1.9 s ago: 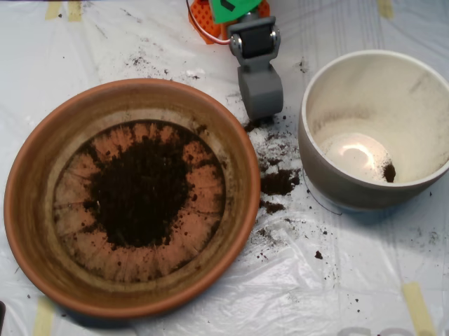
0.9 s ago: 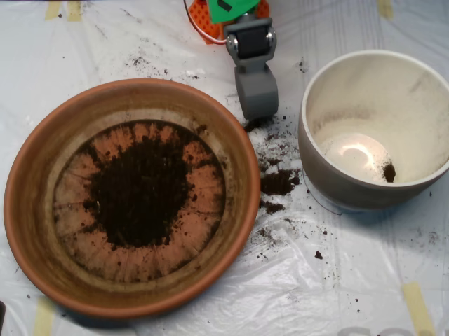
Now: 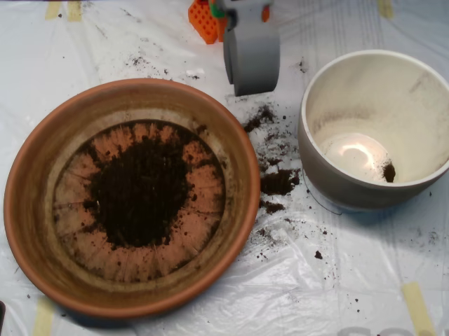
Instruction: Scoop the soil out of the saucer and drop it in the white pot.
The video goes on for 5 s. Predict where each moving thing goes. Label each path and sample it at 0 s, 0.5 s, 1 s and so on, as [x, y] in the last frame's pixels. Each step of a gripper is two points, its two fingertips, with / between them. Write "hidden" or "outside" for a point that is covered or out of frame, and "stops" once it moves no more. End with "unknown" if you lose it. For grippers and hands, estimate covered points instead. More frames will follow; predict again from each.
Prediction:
gripper: [255, 86]/[258, 85] [183, 101]/[167, 110] [176, 113]/[154, 146] [165, 141]/[135, 202] [178, 153]/[160, 222] [174, 168]/[158, 222] [157, 195]/[156, 197] [149, 200]/[149, 200] [208, 159]/[208, 159] [323, 112]/[323, 112] [394, 104]/[426, 113]

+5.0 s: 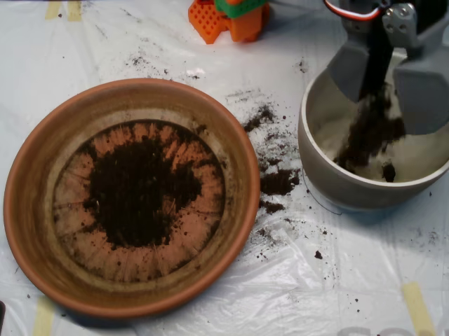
gripper: [394, 104]/[426, 113] [381, 96]/outside [370, 93]/[448, 117] [260, 114]/[267, 150] [139, 148]/[101, 200] [156, 152]/[130, 221] [152, 172]/[132, 232] [145, 181]/[145, 181] [178, 164]/[178, 164] [274, 120]/[274, 121] [367, 84]/[369, 85]

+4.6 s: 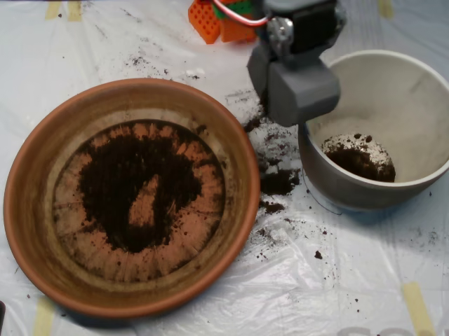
gripper: [297, 113]/[297, 114] [366, 91]/[386, 98] [362, 85]/[436, 114] [350, 84]/[418, 120] [210, 107]/[204, 157] [138, 140]/[107, 199] [135, 150]/[104, 206] [119, 165]/[90, 207] [138, 179]/[138, 181] [175, 168]/[175, 169] [262, 129]/[262, 130]

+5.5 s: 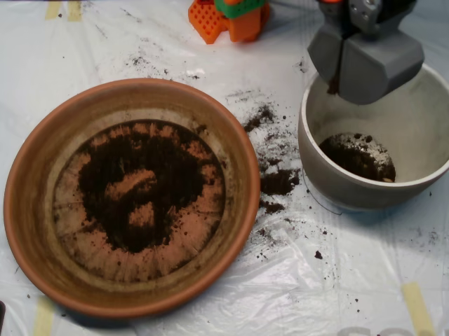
gripper: [369, 89]/[370, 90] [370, 91]/[437, 119] [366, 89]/[434, 119] [336, 92]/[385, 130] [158, 138]/[116, 190] [111, 143]/[55, 179] [119, 156]/[79, 191] [126, 159]/[125, 160] [152, 155]/[152, 155] [233, 119]/[233, 120] [348, 105]/[349, 105]

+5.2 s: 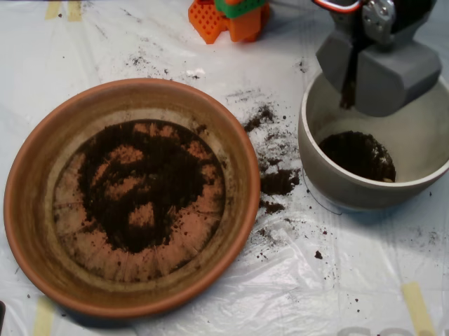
gripper: [377, 96]/[387, 101] [374, 95]/[439, 127] [312, 86]/[347, 121] [206, 116]/[198, 161] [178, 148]/[170, 198] [184, 148]/[187, 205] [175, 153]/[179, 204] [184, 167]/[186, 187] [183, 165]/[183, 179] [186, 156]/[186, 156] [231, 129]/[231, 129]

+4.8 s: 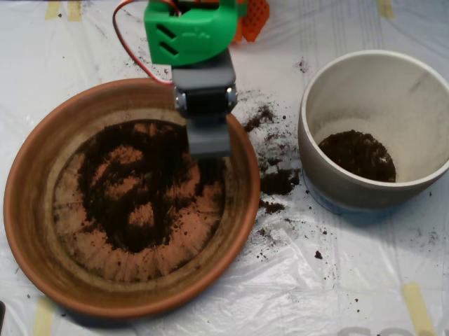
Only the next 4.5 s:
gripper: [207, 147]/[207, 147] [292, 95]/[292, 95] [383, 90]/[398, 96] [377, 91]/[448, 120] [355, 93]/[421, 130] [218, 118]/[213, 169] [178, 139]/[162, 209] [161, 153]/[137, 228] [156, 167]/[132, 249] [157, 169]/[139, 239]

